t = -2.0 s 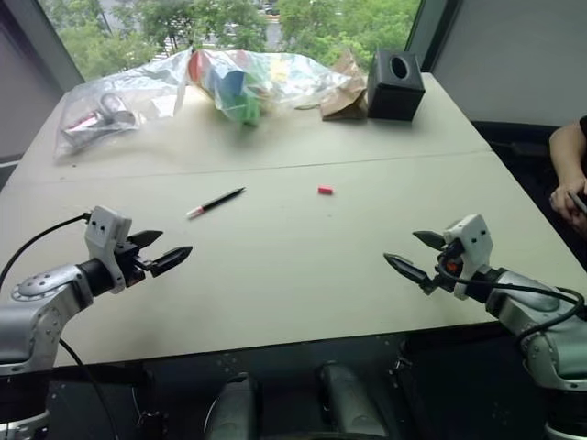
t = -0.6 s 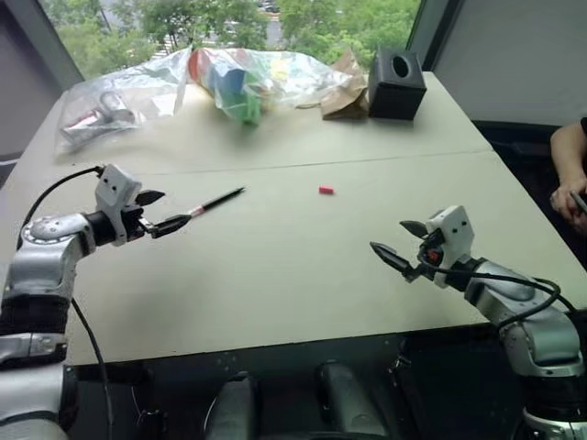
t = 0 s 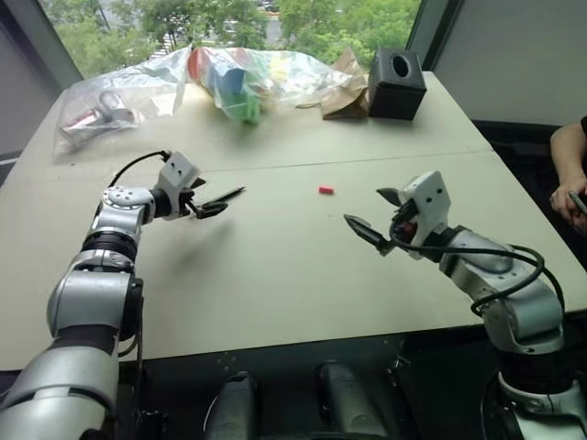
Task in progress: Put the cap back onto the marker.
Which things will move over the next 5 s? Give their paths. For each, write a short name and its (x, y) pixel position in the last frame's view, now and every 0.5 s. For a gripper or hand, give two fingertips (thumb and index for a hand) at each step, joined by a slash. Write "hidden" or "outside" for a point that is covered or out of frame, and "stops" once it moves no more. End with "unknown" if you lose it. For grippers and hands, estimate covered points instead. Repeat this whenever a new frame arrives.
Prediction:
black marker with pink end: (216, 203) (216, 203) (218, 207) (221, 212) (237, 191) (220, 199) (197, 205) (193, 205) stops
left gripper: (228, 204)/(206, 181) (238, 206)/(214, 188) (235, 208)/(221, 196) (233, 210)/(228, 205) (247, 191)/(243, 186) (231, 199)/(228, 193) (209, 206)/(207, 198) (205, 206)/(201, 198) stops
right gripper: (344, 214)/(376, 190) (338, 219)/(373, 197) (339, 218)/(374, 197) (339, 217)/(374, 197) (355, 214)/(384, 190) (328, 200)/(351, 177) (307, 203)/(329, 182) (309, 196)/(332, 178) (307, 199)/(329, 180) (303, 203)/(323, 183) (308, 196)/(321, 183)
hand on the left: (585, 191)/(575, 213) (585, 192)/(576, 214) (585, 192)/(575, 213) (584, 192)/(574, 213) (583, 192)/(571, 211) (580, 190)/(567, 209) stops

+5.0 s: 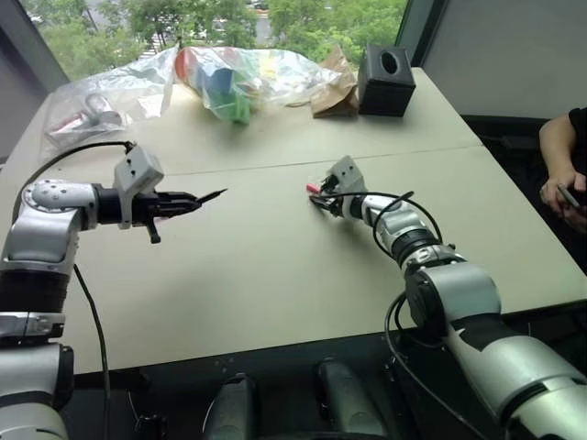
black marker with pink end: (190, 205) (190, 208) (192, 207) (252, 179) (260, 194) (260, 195) stops
red marker cap: (314, 189) (313, 190) (314, 189) (316, 175) (313, 187) (300, 194) (302, 194) (304, 193) (303, 193) (301, 191) (298, 196)
left gripper: (202, 205)/(198, 198) (201, 208)/(197, 201) (204, 206)/(200, 199) (262, 181)/(259, 173) (270, 196)/(267, 189) (269, 197)/(267, 191) (269, 198)/(266, 192) stops
right gripper: (308, 196)/(321, 183) (308, 194)/(320, 184) (313, 192)/(318, 187) (318, 179)/(322, 172) (315, 192)/(319, 184) (302, 199)/(306, 191) (305, 199)/(308, 191) (305, 198)/(309, 191) (305, 198)/(308, 190) (303, 196)/(306, 188) (300, 202)/(304, 193)
hand on the left: (579, 189)/(565, 207) (578, 188)/(564, 206) (580, 189)/(566, 207) (578, 187)/(564, 205) (582, 189)/(568, 206) (582, 187)/(569, 206) (581, 184)/(573, 204) (580, 181)/(575, 203) (579, 193)/(565, 205) (579, 196)/(524, 190) outside

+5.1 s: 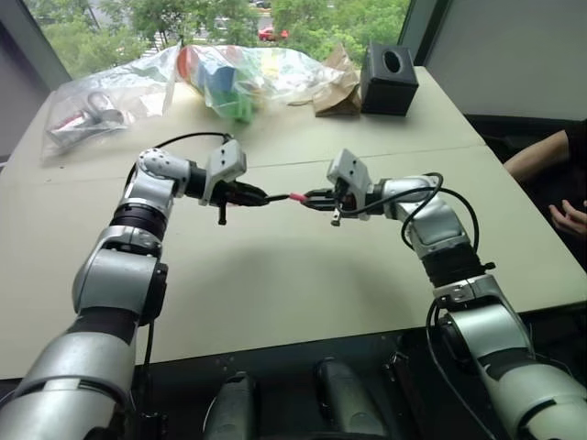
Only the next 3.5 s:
black marker with pink end: (261, 200) (259, 199) (257, 195) (255, 196) (254, 198) (258, 198) (265, 195) (231, 205)
red marker cap: (297, 197) (294, 197) (291, 195) (287, 197) (285, 200) (283, 202) hidden (261, 204)
left gripper: (270, 203)/(268, 196) (267, 202)/(265, 195) (265, 199)/(263, 192) (262, 200)/(261, 193) (262, 201)/(261, 195) (266, 202)/(265, 195) (272, 198)/(271, 192) (239, 208)/(238, 202)
right gripper: (300, 203)/(304, 194) (296, 202)/(300, 194) (293, 199)/(296, 191) (290, 201)/(292, 193) (288, 204)/(290, 196) (284, 207)/(286, 197) (280, 208)/(283, 186) (316, 172)/(332, 140)

